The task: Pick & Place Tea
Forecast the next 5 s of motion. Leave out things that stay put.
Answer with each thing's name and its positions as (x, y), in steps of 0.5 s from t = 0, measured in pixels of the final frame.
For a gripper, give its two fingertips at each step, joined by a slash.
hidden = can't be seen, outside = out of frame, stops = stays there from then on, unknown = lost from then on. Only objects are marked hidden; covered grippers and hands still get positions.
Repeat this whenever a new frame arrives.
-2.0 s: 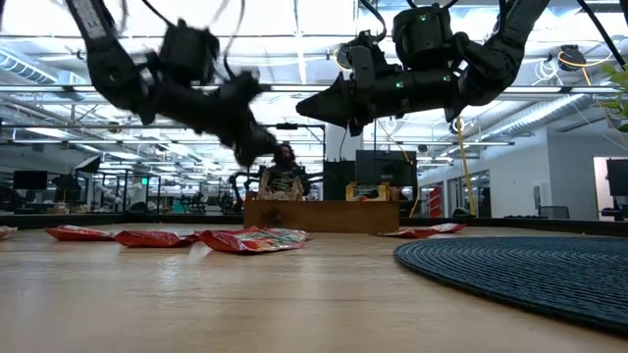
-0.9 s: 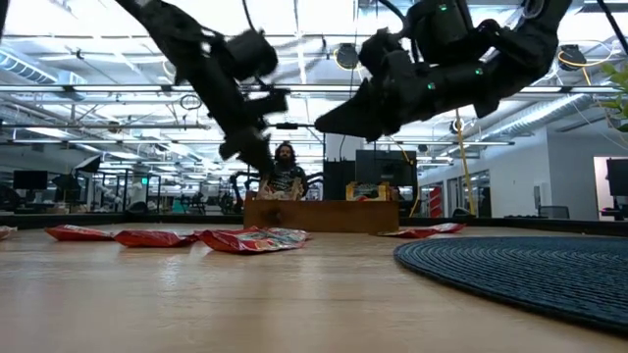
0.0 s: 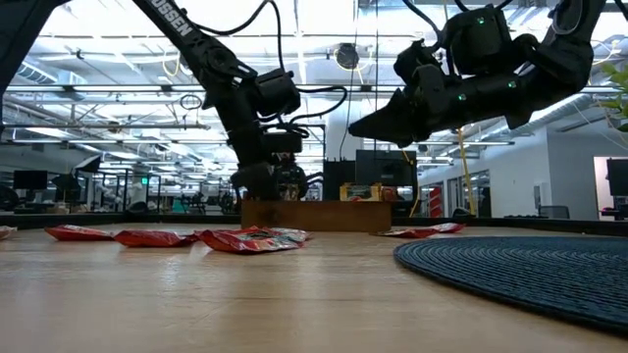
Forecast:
beige tea packet: (2, 232) (2, 232) (2, 232) (2, 232) (2, 232) (3, 230) (4, 224) (37, 199) (192, 99) (246, 93) (258, 93)
robot's left gripper: (279, 217)/(279, 217) (280, 219)/(280, 219) (282, 207)/(282, 208) (282, 170)/(281, 171) (109, 148)/(104, 152) outside outside (3, 220)/(2, 218) (210, 93)/(208, 94) (257, 101)/(255, 103) (266, 100)/(265, 101)
robot's right gripper: (350, 129)/(350, 129) (349, 125)/(349, 125) (348, 123)/(348, 123) (348, 123)/(348, 123) (349, 118)/(349, 118) (355, 107)/(355, 107) (354, 104)/(354, 104) (353, 100)/(353, 100) (329, 98)/(329, 99) (305, 96)/(301, 110) (279, 68)/(273, 84)

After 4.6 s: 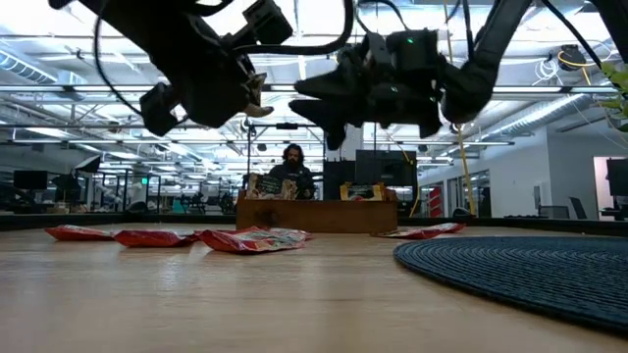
beige tea packet: (251, 96) (259, 92) (261, 92) (263, 96) (267, 104) (274, 118) (276, 109) (278, 99) (280, 90) (276, 88) (277, 123)
robot's left gripper: (259, 106)/(258, 106) (268, 99)/(267, 100) (272, 100)/(271, 101) (273, 97)/(270, 101) (270, 92)/(268, 100) (234, 97)/(239, 108) (230, 100)/(239, 89) (264, 94)/(269, 76) (277, 85)/(278, 66) (279, 57)/(279, 56) (269, 112)/(269, 112)
robot's right gripper: (297, 91)/(293, 106) (279, 68)/(272, 84) (264, 83)/(257, 100) (261, 81)/(260, 83) (268, 106)/(268, 106) (273, 114)/(273, 114) (286, 102)/(286, 102) (280, 79)/(280, 79) (280, 80)/(280, 80) (280, 76)/(280, 76) (289, 109)/(288, 111)

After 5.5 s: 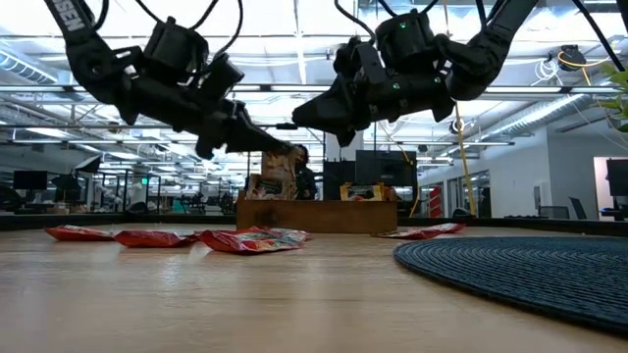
beige tea packet: (279, 169) (276, 181) (273, 194) (270, 198) (268, 196) stops
red tea packet: (440, 228) (440, 228) (440, 228) (440, 228) (440, 228) (440, 228) (440, 228) (440, 228) (447, 229) (459, 230) (456, 229)
robot's left gripper: (284, 145)/(284, 145) (277, 171)/(277, 171) (271, 180)/(271, 180) (267, 188)/(267, 188) (271, 179)/(272, 180) (272, 171)/(276, 174) (273, 100)/(278, 96) (270, 77)/(273, 70) stops
robot's right gripper: (296, 115)/(295, 118) (298, 118)/(297, 122) (298, 119)/(297, 122) (298, 118)/(297, 122) (298, 118)/(297, 122) (302, 126)/(302, 129) (345, 141)/(344, 143) (428, 199)/(431, 197) (446, 239)/(444, 238) (460, 221)/(459, 222) (474, 231)/(467, 224)

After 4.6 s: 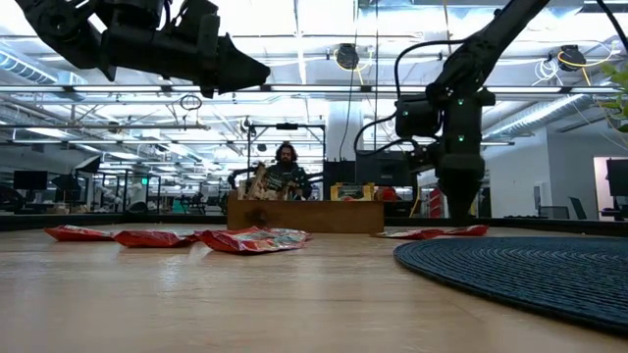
red tea packet: (461, 230) (454, 229) (451, 226) (400, 184) (312, 145) (291, 183) (290, 187) (293, 193) (303, 202) stops
robot's right gripper: (460, 221)/(459, 222) (480, 239)/(472, 228) (476, 243)/(473, 241) (429, 205)/(429, 205) (305, 147)/(305, 147) (300, 185)/(301, 185) (300, 188)/(305, 185) (300, 185)/(308, 180) (309, 164)/(315, 156) (310, 166)/(310, 166) (307, 183)/(307, 180)

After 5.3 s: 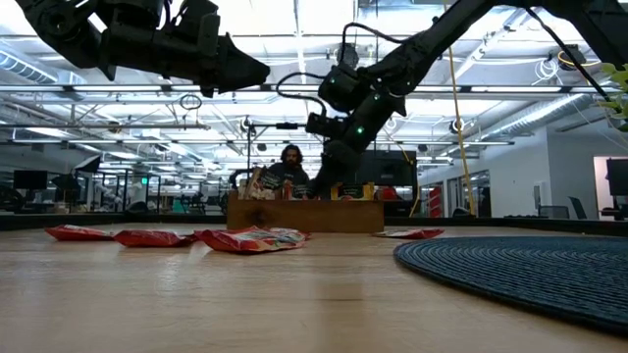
red tea packet: (407, 234) (407, 234) (407, 234) (407, 234) (407, 234) (407, 234) (407, 234) (407, 234) (406, 233) (410, 234) (416, 224)
robot's right gripper: (315, 192)/(315, 190) (311, 188)/(311, 188) (311, 185)/(311, 185) (317, 180)/(317, 180) (322, 188)/(322, 188) (316, 183)/(319, 179) (374, 163)/(374, 163) (424, 215)/(433, 212) (439, 261)/(451, 261) (460, 267)/(461, 266) (402, 210)/(402, 210)

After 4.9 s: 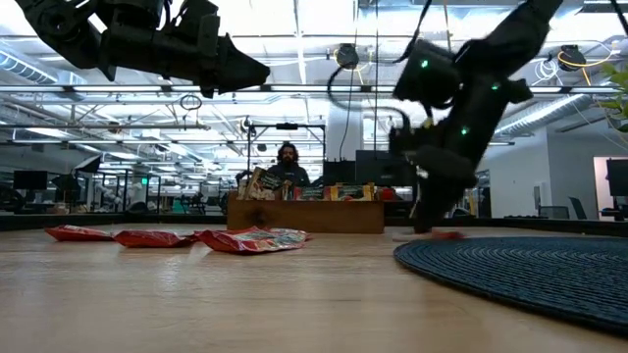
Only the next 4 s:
red tea packet: (429, 235) (335, 154) (298, 170) (305, 178) (309, 185) (308, 191) (308, 195) stops
robot's right gripper: (418, 230)/(418, 230) (346, 131)/(346, 131) (316, 155)/(316, 155) (323, 163)/(323, 163) (321, 170)/(321, 170) (320, 173)/(323, 173) (310, 166)/(319, 166) (305, 171)/(312, 173) (300, 175)/(301, 176)

